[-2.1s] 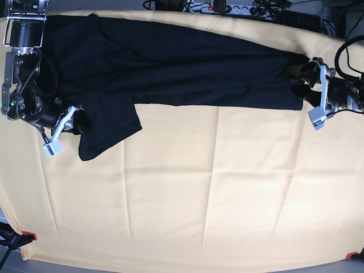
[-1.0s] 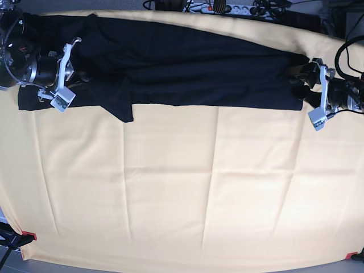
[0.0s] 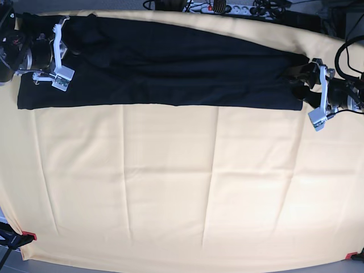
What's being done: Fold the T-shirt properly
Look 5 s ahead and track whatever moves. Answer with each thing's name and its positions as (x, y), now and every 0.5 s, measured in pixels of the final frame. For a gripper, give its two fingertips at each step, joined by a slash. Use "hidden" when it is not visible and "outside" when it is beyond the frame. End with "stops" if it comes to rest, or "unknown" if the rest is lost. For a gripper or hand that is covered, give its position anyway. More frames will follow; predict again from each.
black T-shirt: (149, 67) (149, 67) (149, 67) (149, 67) (149, 67) (149, 67) (149, 67) (149, 67) (150, 67) (151, 67) (163, 70)
robot's left gripper: (287, 91)/(279, 75) (287, 91)/(279, 75) (289, 102)/(281, 85) (308, 129)/(295, 116) (327, 101)/(313, 97) (314, 92)/(300, 90) (298, 91)/(284, 89) (287, 87)/(274, 83) (284, 86)/(271, 83) (277, 81)/(275, 81) (294, 92)/(292, 92)
robot's right gripper: (87, 47)/(87, 49) (77, 41)/(67, 60) (95, 65)/(95, 66) (100, 71)/(99, 71) (98, 69)/(98, 70) (99, 70)/(98, 70) (99, 70)/(98, 71) (99, 70)/(98, 71) (99, 70)/(98, 71) (99, 70)/(98, 71) (104, 74)/(103, 75)

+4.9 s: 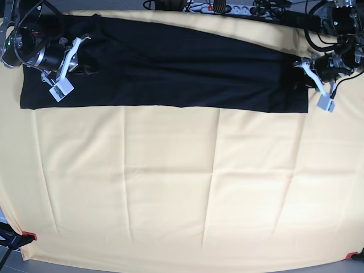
black T-shirt: (152, 68) (193, 76) (195, 76) (183, 75) (170, 73) stops
robot's left gripper: (284, 87)/(282, 87) (330, 102)/(328, 102) (323, 102)/(321, 102) (284, 94)/(283, 93) (237, 94)/(236, 93) (226, 98)/(219, 91) (215, 96)/(208, 89) (224, 106)/(224, 106) (232, 95)/(232, 95) stops
robot's right gripper: (100, 71)/(100, 72) (105, 84)/(104, 85) (105, 83)/(104, 85) (105, 83)/(104, 85) (105, 83)/(104, 84) (105, 83)/(104, 84) (105, 83)/(104, 84) (105, 83)/(104, 84) (80, 108)/(65, 115) (66, 75)/(52, 75) (85, 68)/(75, 67)

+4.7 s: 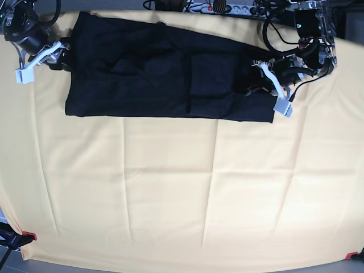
black T-shirt: (167, 72) (167, 72) (168, 72) (168, 72) (132, 77) (117, 81) (133, 82) (152, 82) (154, 81) (155, 80) (156, 79)
robot's left gripper: (232, 94)/(232, 94) (231, 94)/(231, 94) (231, 94)/(231, 94) (243, 108)/(243, 108) (275, 112)/(274, 112) stops
robot's right gripper: (77, 71)/(64, 70) (91, 65)/(82, 66) (109, 75)/(99, 77) (107, 77)/(106, 77) (65, 85)/(64, 85) (51, 102)/(50, 103) (88, 104)/(87, 105) (152, 89)/(151, 91) (207, 65)/(198, 93) (205, 78)/(193, 106) (171, 93)/(154, 118)

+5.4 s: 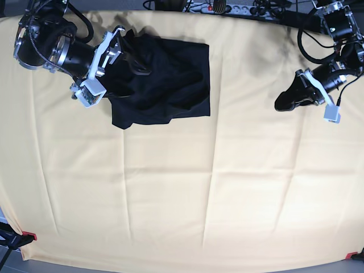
black T-shirt: (156, 79) (157, 78) (159, 73) (161, 71) (161, 72) (162, 73) (165, 74) (165, 74) (166, 74) (164, 72) (167, 73)
robot's right gripper: (149, 72)/(132, 93) (147, 83)/(147, 84) (185, 36)/(184, 38) (205, 56)/(194, 83) (190, 87)/(175, 111) (197, 114)/(196, 116) (226, 117)/(218, 130) (233, 80)/(225, 103) (216, 44)/(210, 66) (199, 31)/(195, 51) (217, 49)/(216, 51)

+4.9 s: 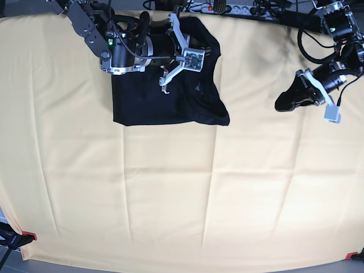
black T-shirt: (166, 73) (173, 76) (172, 74) (171, 73) (171, 72) (171, 79) (175, 82) (176, 81) (174, 81) (172, 81) (168, 85)
robot's left gripper: (274, 112)/(273, 111) (274, 112)/(273, 111) (268, 103)/(268, 103) (208, 60)/(208, 60) (197, 36)/(197, 36) (203, 64)/(203, 63) (211, 110)/(211, 109) (212, 95)/(211, 95) (203, 51)/(203, 50) (212, 45)/(212, 45) (203, 69)/(203, 68)
robot's right gripper: (212, 48)/(212, 50) (240, 58)/(239, 60) (227, 107)/(220, 122) (159, 136)/(158, 137) (147, 121)/(146, 122) (145, 114)/(144, 115) (140, 108)/(139, 109) (134, 124)/(133, 124) (124, 117)/(124, 117) (128, 110)/(128, 111) (128, 99)/(128, 100)

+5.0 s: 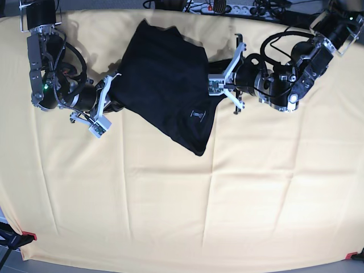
black T-shirt: (168, 85) (173, 101) stops
robot's left gripper: (203, 69)/(203, 68) (200, 125)/(200, 124) (226, 158)/(225, 158) (198, 141)/(198, 141) (201, 132)/(201, 132) (209, 137)/(209, 137) (215, 133)/(215, 132) (232, 84)/(231, 84) (258, 36)/(258, 36) outside outside
robot's right gripper: (128, 99)/(128, 100) (137, 71)/(136, 71) (126, 78)/(125, 79) (144, 80)/(143, 81) (143, 66)/(143, 67) (131, 60)/(130, 60) (137, 86)/(136, 87) (100, 71)/(99, 72) (69, 30)/(69, 30) outside outside

